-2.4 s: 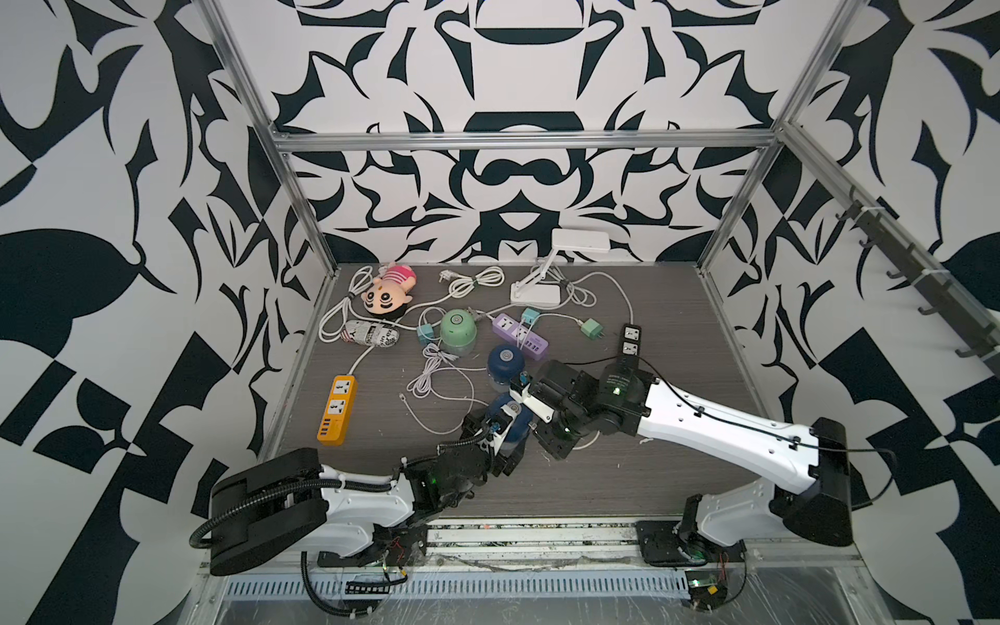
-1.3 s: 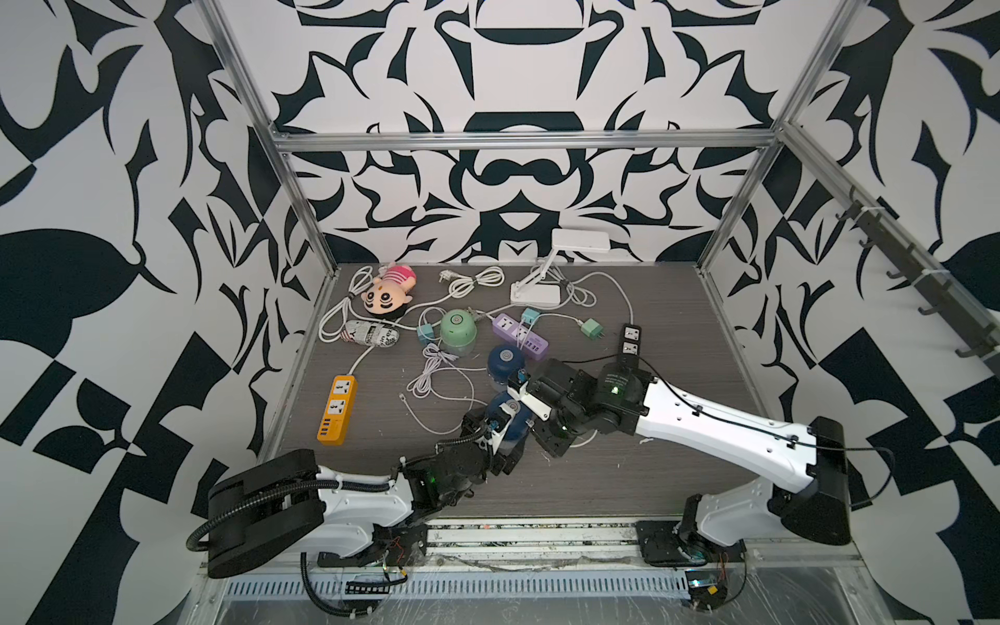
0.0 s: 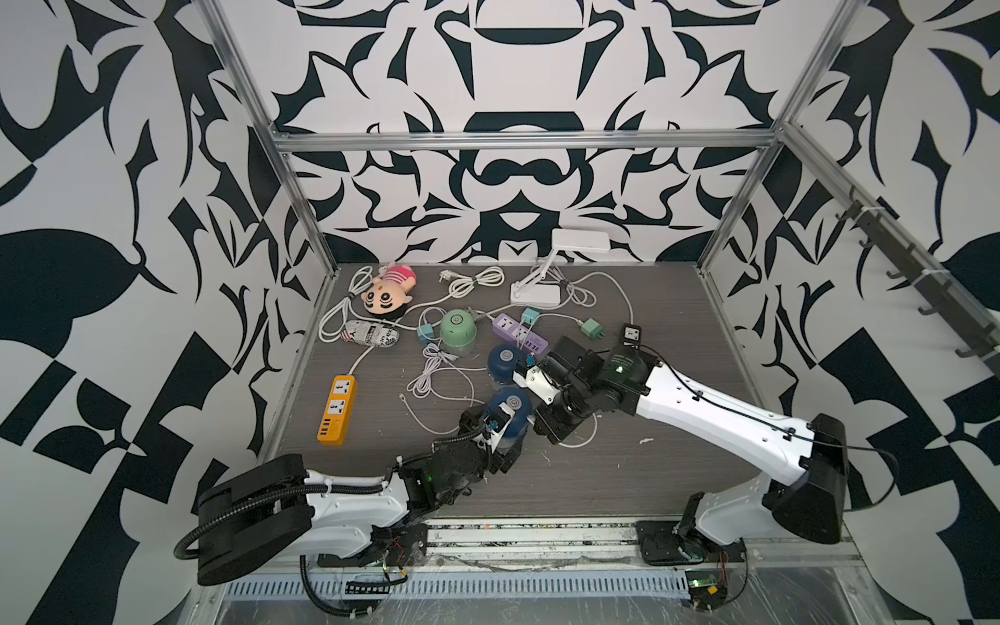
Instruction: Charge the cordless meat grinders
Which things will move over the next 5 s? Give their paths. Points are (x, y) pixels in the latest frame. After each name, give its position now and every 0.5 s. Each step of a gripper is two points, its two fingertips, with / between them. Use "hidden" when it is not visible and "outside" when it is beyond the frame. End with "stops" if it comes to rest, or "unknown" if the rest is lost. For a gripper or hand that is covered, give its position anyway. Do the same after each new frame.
blue meat grinder: (508, 416) (509, 417) (510, 418) (517, 423) (531, 427) (570, 420) stops
robot's left gripper: (494, 403)/(524, 428) (494, 405)/(523, 432) (491, 407)/(521, 432) (502, 415)/(532, 438) (517, 417)/(546, 440) (557, 409)/(585, 434) (553, 417)/(583, 447) (532, 415)/(566, 442) (492, 378)/(536, 384) (455, 383)/(498, 383) (442, 400)/(482, 395)
robot's right gripper: (537, 428)/(538, 428) (534, 432)/(535, 431) (533, 432)/(534, 432) (537, 443)/(545, 437) (564, 415)/(582, 404) (593, 390)/(617, 382) (591, 388)/(619, 379) (586, 371)/(614, 365) (580, 340)/(608, 337) (575, 337)/(599, 334) (572, 327)/(595, 323)

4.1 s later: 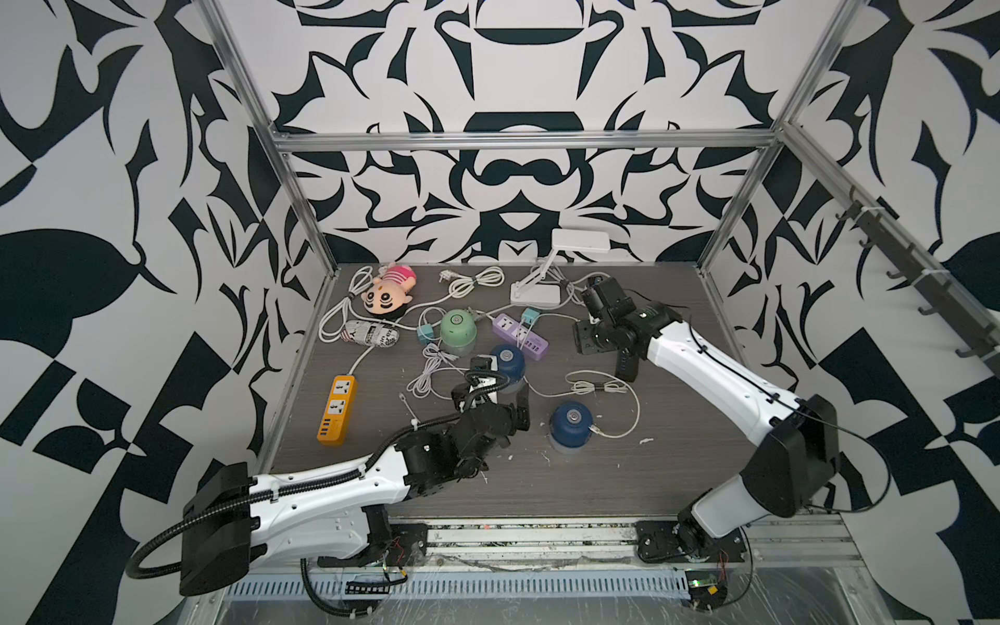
green charger plug: hidden hidden (591, 328) (591, 328) hidden hidden hidden (555, 358) stops
robot's left gripper: (482, 380)/(526, 386) (450, 383)/(492, 382) (442, 403)/(481, 398) (451, 406)/(490, 403) (452, 406)/(491, 402) (458, 387)/(496, 382) (474, 317)/(510, 312) (502, 333)/(533, 328) (531, 352)/(553, 350) (546, 357)/(557, 357) (551, 357)/(559, 356)
robot's right gripper: (580, 337)/(607, 333) (571, 337)/(595, 334) (576, 328)/(599, 325) (581, 329)/(603, 324) (583, 332)/(596, 329) (584, 331)/(599, 329) (565, 354)/(578, 345) (557, 366)/(567, 354) stops

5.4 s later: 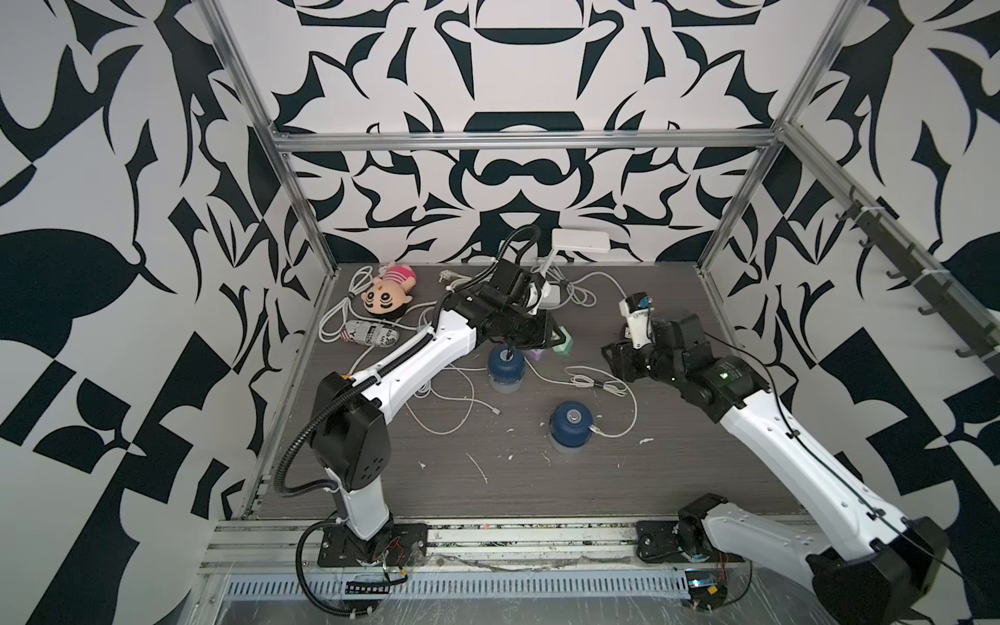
black power strip: hidden (628, 352) (628, 352) (625, 351) (605, 349) (575, 347) stops
robot's left gripper: (555, 340)/(564, 339) (606, 325)/(616, 325) (599, 333)/(609, 334) (576, 319)/(585, 319) (559, 324)/(569, 324) (563, 317)/(572, 317) (577, 334)/(585, 338) stops
robot's right gripper: (606, 349)/(628, 345) (657, 372)/(686, 382) (657, 368)/(677, 384) (637, 338)/(652, 352) (602, 335)/(615, 344) (597, 333)/(613, 344) (639, 341)/(657, 351) (641, 376)/(659, 384) stops

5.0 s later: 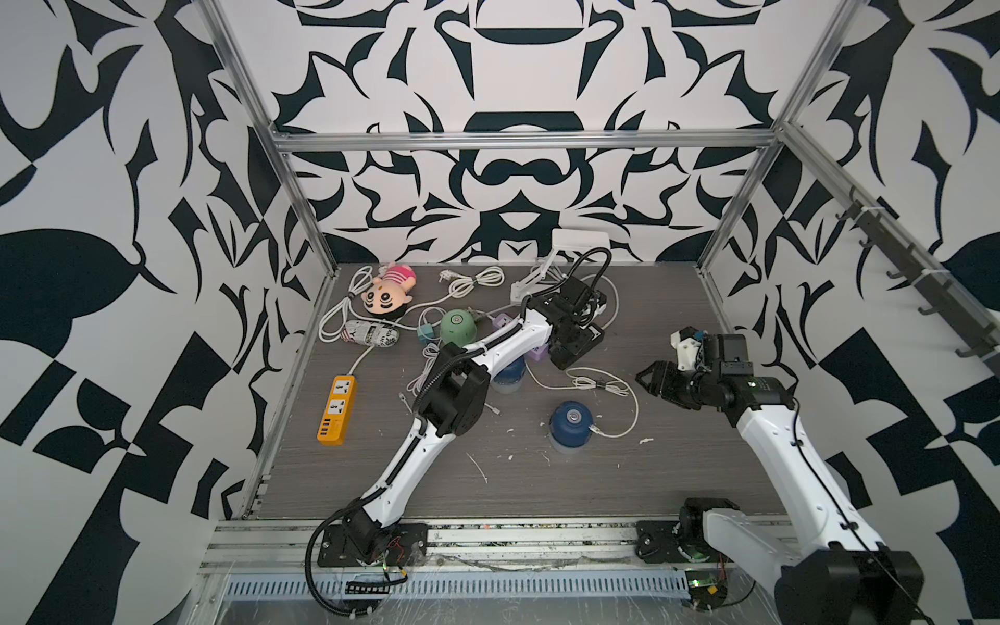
black power strip: (577, 347) (580, 347) (586, 347) (586, 350) (584, 351) (548, 361) stops
white charging cable: (594, 386) (594, 386) (594, 386) (594, 386) (594, 388) (593, 385) (566, 392) stops
robot's left gripper: (576, 335)/(583, 341) (580, 336)/(586, 342) (588, 339)/(595, 344) (577, 348)/(598, 363) (565, 337)/(593, 355) (538, 332)/(573, 349) (529, 337)/(565, 351) (534, 363)/(568, 374) (549, 371)/(582, 379) (511, 340)/(549, 353) (454, 380)/(496, 386)
robot's right gripper: (637, 376)/(654, 384) (638, 375)/(655, 383) (640, 373)/(657, 381) (641, 371)/(658, 380) (641, 369)/(659, 378) (604, 357)/(619, 361) (586, 354)/(603, 357) (587, 353)/(606, 357) (588, 350)/(610, 355) (586, 343)/(602, 346) (581, 346)/(593, 351)

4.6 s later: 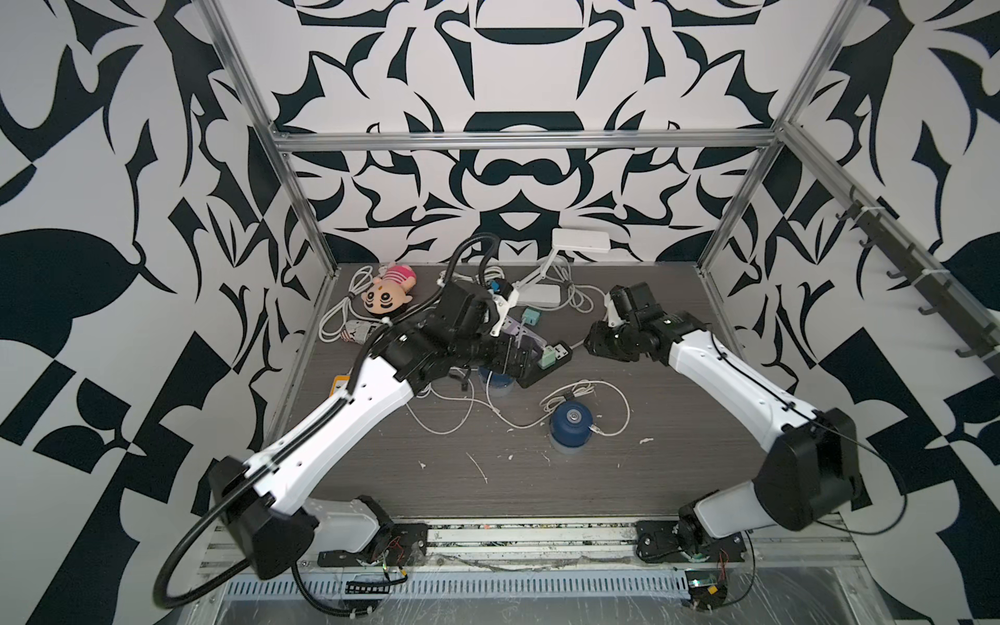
blue meat grinder: (570, 427) (570, 427) (570, 427) (570, 427) (570, 427) (570, 427) (570, 427) (570, 427) (582, 422) (615, 413) (640, 413)
green charger plug: (548, 358) (555, 357) (561, 357) (567, 356) (618, 347) (639, 344) stops
black power strip: (544, 364) (551, 364) (557, 363) (564, 362) (612, 353) (633, 352) stops
white charging cable: (564, 397) (564, 396) (564, 395) (564, 394) (574, 387) (583, 384) (584, 383) (584, 383) (588, 381) (603, 378) (620, 379)
robot's left gripper: (498, 341)/(537, 354) (453, 381)/(495, 387) (451, 385)/(493, 390) (451, 388)/(492, 391) (461, 406)/(490, 407) (481, 430)/(503, 433) (510, 440)/(537, 454) (530, 429)/(555, 461) (555, 409)/(578, 442) (603, 402)/(624, 432) (613, 405)/(638, 439)
robot's right gripper: (585, 344)/(600, 347) (580, 345)/(592, 350) (575, 342)/(585, 348) (601, 340)/(601, 340) (654, 339)/(655, 339) (673, 333)/(673, 333) (669, 314)/(685, 329) (656, 284)/(674, 297) (672, 297)/(691, 308) (672, 308)/(692, 319) (673, 309)/(693, 320)

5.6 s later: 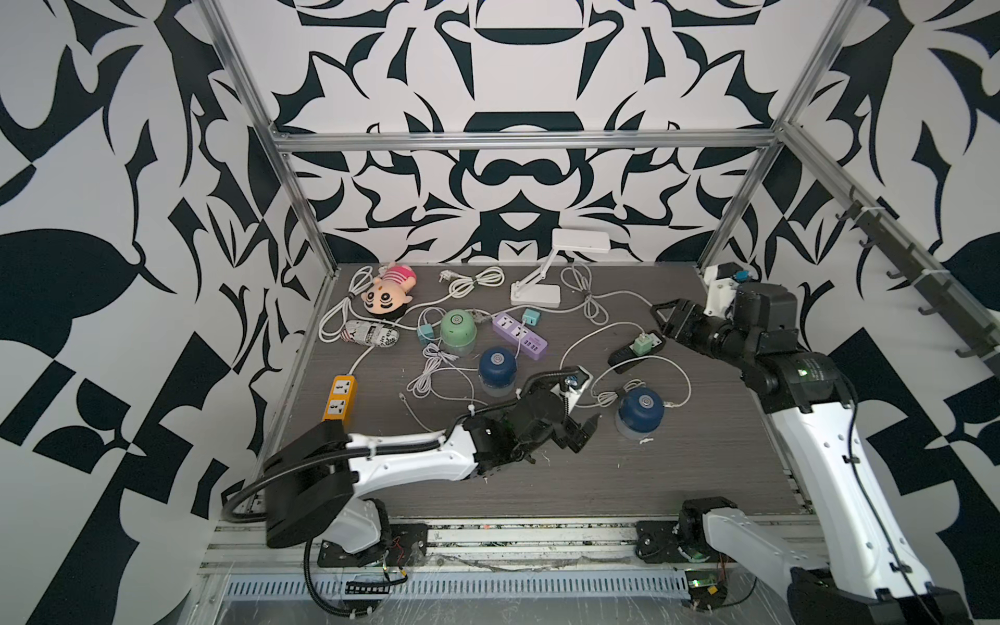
pale lilac charging cable: (430, 381) (430, 381) (430, 381) (430, 381) (430, 381) (430, 381) (430, 381) (432, 369) (448, 327) (475, 294) (491, 285)
robot's left gripper: (559, 377)/(595, 408) (431, 347)/(472, 341) (412, 387)/(441, 375) (399, 400)/(428, 385) (400, 402)/(427, 388) (410, 403)/(434, 392) (414, 391)/(435, 384) (418, 375)/(422, 374) (431, 333)/(435, 333) (463, 305)/(466, 304) (479, 302)/(482, 301)
robot's right gripper: (649, 308)/(667, 317) (552, 334)/(570, 335) (498, 363)/(518, 360) (481, 337)/(500, 333) (489, 354)/(506, 350) (490, 353)/(506, 349) (496, 343)/(514, 338) (509, 344)/(528, 340) (487, 361)/(505, 354) (489, 354)/(507, 346) (503, 343)/(516, 338)

